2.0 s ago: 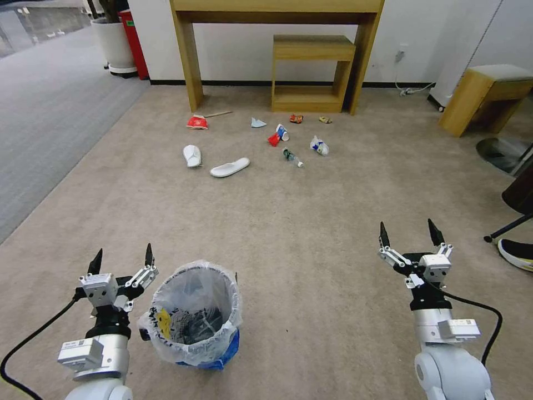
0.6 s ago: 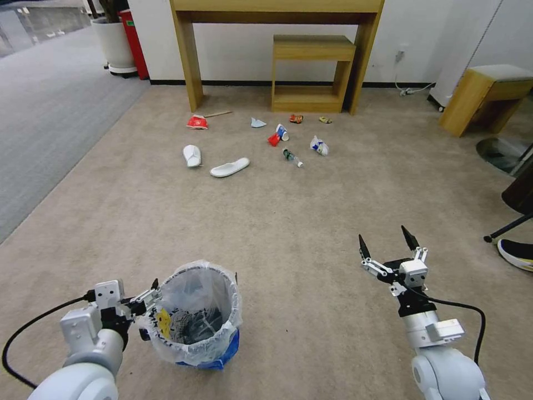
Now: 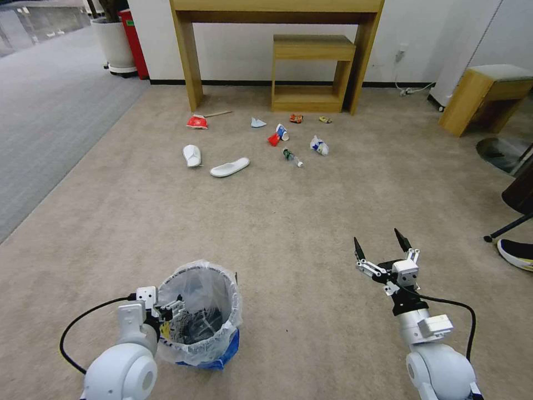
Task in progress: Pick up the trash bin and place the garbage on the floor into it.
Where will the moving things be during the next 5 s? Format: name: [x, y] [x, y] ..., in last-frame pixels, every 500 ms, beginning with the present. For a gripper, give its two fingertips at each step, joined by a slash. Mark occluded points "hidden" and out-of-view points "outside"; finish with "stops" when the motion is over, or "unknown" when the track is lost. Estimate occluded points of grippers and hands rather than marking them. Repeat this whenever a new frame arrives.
blue trash bin with plastic liner: [195, 315] [195, 315] [187, 316] [182, 300] [172, 287] [169, 291] [168, 293] [169, 293] stops
white slipper: [230, 168] [230, 168] [230, 168] [230, 168] [230, 168] [230, 168] [235, 168] [262, 172] [289, 176] [299, 177] [297, 178]
white slipper: [192, 156] [192, 156] [192, 156] [192, 156] [192, 156] [192, 156] [197, 156] [222, 160] [247, 163] [256, 163] [254, 164]
flattened red paper cup: [197, 123] [197, 123] [197, 123] [197, 123] [197, 123] [197, 123] [202, 123] [223, 125] [245, 127] [252, 127] [250, 128]
robot's left gripper: [143, 303]/[181, 299] [143, 309]/[173, 306] [142, 312]/[151, 312] [147, 302]/[148, 302] [132, 290]/[133, 290] [128, 297]/[128, 296] [129, 299]/[129, 298] [132, 299]/[132, 299] stops
robot's right gripper: [396, 232]/[355, 241] [395, 234]/[355, 243] [394, 234]/[353, 244] [396, 233]/[355, 242] [404, 230]/[361, 237] [413, 236]/[370, 239] [416, 237]/[373, 239] [415, 237]/[372, 239] [414, 237]/[371, 239] stops

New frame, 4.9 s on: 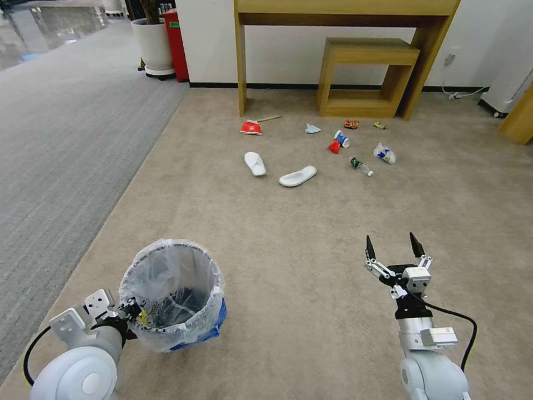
white slipper: [297, 177] [297, 182] [303, 206] [313, 241] [331, 272] [333, 275] [333, 278] [343, 317] [346, 327] stops
white slipper: [255, 163] [253, 169] [255, 190] [258, 221] [269, 247] [271, 251] [271, 253] [273, 285] [274, 294] stops
flattened red paper cup: [251, 127] [249, 132] [250, 145] [252, 165] [260, 181] [262, 183] [261, 185] [263, 202] [265, 209] stops
robot's right gripper: [411, 235]/[368, 239] [412, 234]/[368, 238] [412, 234]/[369, 237] [411, 235]/[368, 238] [412, 235]/[368, 238] [412, 234]/[369, 237] [411, 235]/[368, 238] [411, 235]/[367, 238] [410, 249]/[371, 244] [373, 301]/[344, 282] [352, 317]/[326, 299]

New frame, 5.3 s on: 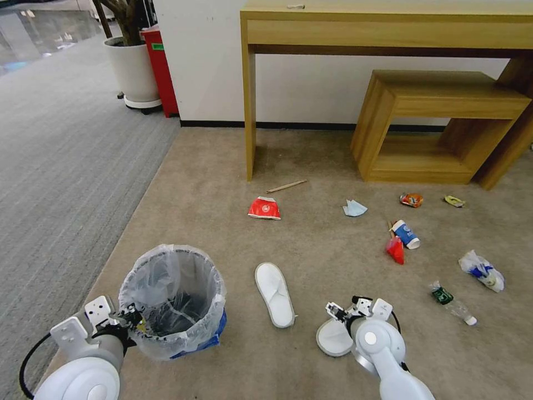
blue trash bin with plastic liner: [172, 302] [175, 302] [175, 303] [179, 306] [213, 308] [229, 306] [237, 302] [222, 294] [196, 293] [169, 291] [142, 290]
white slipper: [346, 327] [346, 327] [345, 326] [343, 302] [304, 216] [260, 219] [216, 246] [232, 311] [201, 308] [170, 306] [138, 303]
robot's left gripper: [134, 306]/[134, 306] [137, 305]/[137, 305] [137, 306]/[137, 306] [139, 308]/[139, 308] [175, 312]/[176, 312] [198, 302]/[198, 301] [202, 300]/[202, 300] [196, 297]/[197, 297] [142, 291]/[143, 291] [96, 296]/[96, 296] [102, 297]/[103, 297]
robot's right gripper: [357, 325]/[330, 306] [360, 338]/[334, 319] [351, 330]/[340, 322] [349, 318]/[348, 318] [308, 217]/[308, 217] [234, 253]/[234, 253] [231, 250]/[228, 258] [247, 237]/[236, 261] [345, 201]/[314, 209] [390, 232]/[356, 233] [385, 232]/[351, 233]

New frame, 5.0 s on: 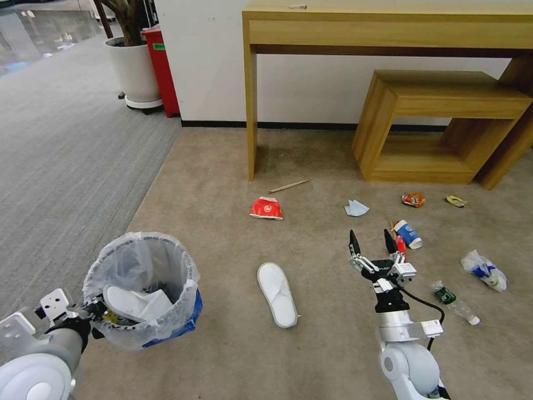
blue trash bin with plastic liner: [142, 290] [151, 291] [153, 289] [158, 291] [159, 293] [160, 295] [166, 298] [191, 303] [217, 309] [213, 309] [191, 299]
white slipper: [138, 303] [146, 304] [149, 303] [154, 305] [155, 307] [155, 309] [161, 311] [186, 315] [211, 319] [207, 318] [183, 311]
white slipper: [277, 294] [294, 301] [293, 317] [292, 314] [293, 314] [294, 314] [287, 307] [252, 275] [217, 242] [212, 277] [188, 294]
flattened red paper cup: [266, 209] [280, 212] [278, 221] stops
robot's left gripper: [102, 297]/[103, 297] [111, 297]/[111, 296] [116, 295]/[116, 295] [119, 296]/[120, 296] [117, 300]/[118, 300] [121, 301]/[122, 301] [121, 301]/[122, 301] [129, 301]/[129, 301] [176, 307]/[176, 307] [174, 306]/[175, 305] [154, 300]/[155, 300]
robot's right gripper: [385, 232]/[351, 233] [384, 231]/[350, 233] [371, 235]/[339, 235] [328, 281]/[302, 283] [310, 296]/[286, 299] [301, 300]/[291, 301] [299, 300]/[299, 300] [289, 268]/[289, 268] [241, 231]/[241, 231] [231, 247]/[227, 257] [298, 199]/[277, 216]

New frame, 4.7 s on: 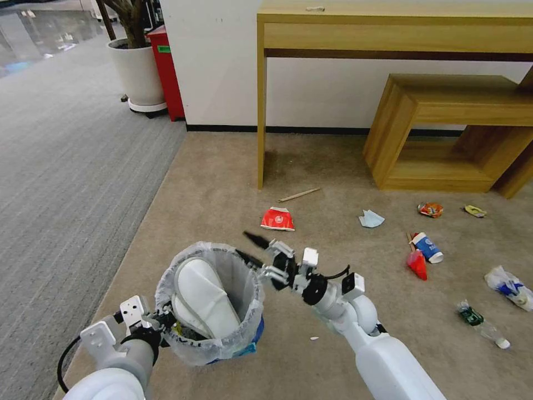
blue trash bin with plastic liner: [210, 303] [178, 297] [162, 293] [160, 294] [157, 295] [155, 295] [156, 296] [158, 297] stops
white slipper: [202, 316] [171, 308] [157, 306] [153, 306] [150, 307] [148, 308] [149, 308] [152, 309] stops
white slipper: [207, 298] [176, 292] [161, 288] [158, 289] [155, 290] [153, 290] [154, 290] [156, 292] [159, 292] stops
flattened red paper cup: [277, 220] [277, 220] [277, 220] [278, 224] [278, 227] [279, 243] [280, 270] [280, 279] stops
robot's left gripper: [171, 305]/[171, 304] [139, 299]/[139, 299] [123, 298]/[123, 298] [110, 301]/[110, 301] [111, 300]/[112, 300] [114, 301]/[115, 301] [116, 300]/[117, 300] [117, 302]/[117, 301] [120, 303]/[120, 303] [117, 302]/[117, 301] [121, 300]/[121, 300]
robot's right gripper: [246, 236]/[239, 254] [342, 196]/[311, 205] [390, 218]/[356, 219] [398, 222]/[364, 223] [390, 221]/[357, 224] [389, 222]/[356, 225] [386, 222]/[354, 223] [353, 238]/[325, 241] [302, 246]/[285, 263] [290, 253]/[276, 273] [291, 264]/[281, 277]

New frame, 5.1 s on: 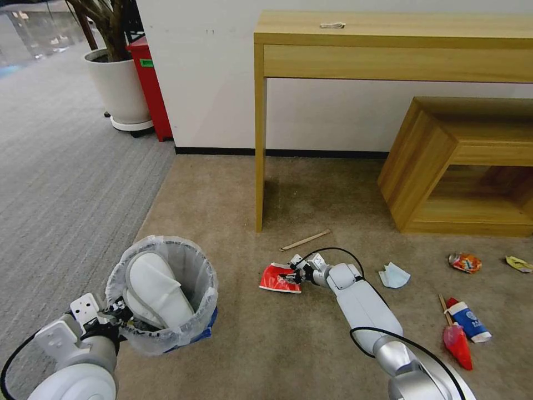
blue trash bin with plastic liner: [162, 295] [163, 294] [167, 295] [182, 300] [194, 301] [187, 298] [174, 295] [167, 293] stops
white slipper: [156, 308] [157, 307] [162, 308] [177, 313] [189, 313] [181, 310] [168, 308] [161, 306] stops
white slipper: [161, 289] [162, 288] [166, 290] [180, 296] [192, 297] [187, 293] [173, 291] [166, 289] stops
flattened red paper cup: [280, 279] [281, 277] [279, 268] [233, 240] [197, 268] [202, 295] [190, 296] [183, 294] stops
robot's left gripper: [121, 300]/[122, 299] [123, 299]/[124, 298] [127, 300]/[128, 300] [145, 305]/[146, 304] [154, 301]/[155, 301] [150, 300]/[151, 300] [136, 300]/[136, 300] [127, 298]/[127, 297] stops
robot's right gripper: [290, 265]/[281, 276] [292, 271]/[291, 272] [290, 264]/[289, 264] [254, 232]/[254, 233] [215, 262]/[215, 262] [238, 249]/[233, 272] [330, 184]/[300, 196] [395, 208]/[361, 212] [397, 216]/[362, 221] [390, 216]/[356, 221] [391, 215]/[357, 220]

